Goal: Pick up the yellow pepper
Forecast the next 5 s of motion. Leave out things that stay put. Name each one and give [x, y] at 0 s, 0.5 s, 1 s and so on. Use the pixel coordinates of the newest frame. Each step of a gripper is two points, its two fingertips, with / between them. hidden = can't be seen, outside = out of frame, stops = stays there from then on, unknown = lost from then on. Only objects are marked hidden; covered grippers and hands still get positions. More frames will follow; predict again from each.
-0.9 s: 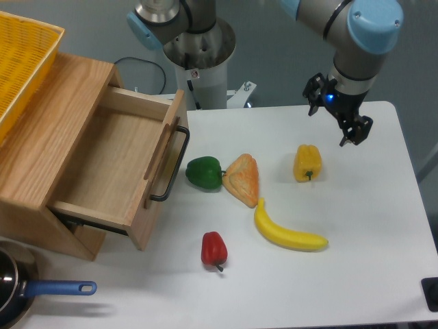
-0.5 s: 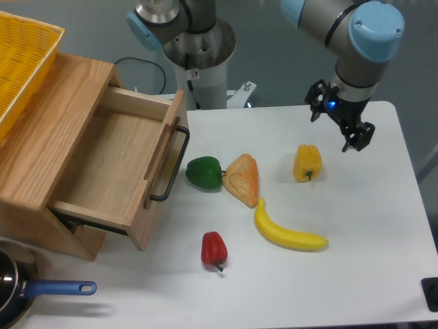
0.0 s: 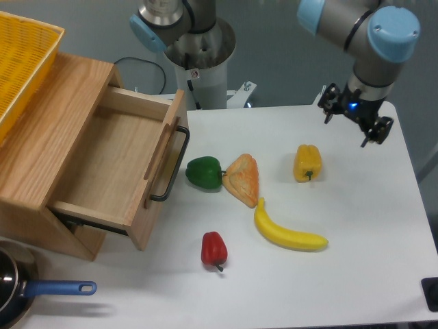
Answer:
yellow pepper: [307, 163] [307, 163] [307, 163] [307, 163] [307, 163] [307, 163] [307, 163] [308, 163] [310, 165] [321, 162] [336, 157]
gripper: [362, 144]/[329, 122] [380, 134]/[342, 120] [369, 131]/[334, 120] [350, 144]/[315, 139] [345, 151]/[311, 148] [336, 156]/[302, 153] [330, 160]/[297, 156] [328, 163]/[296, 160] [321, 165]/[302, 162] [323, 165]/[309, 163] [344, 160]/[329, 156]

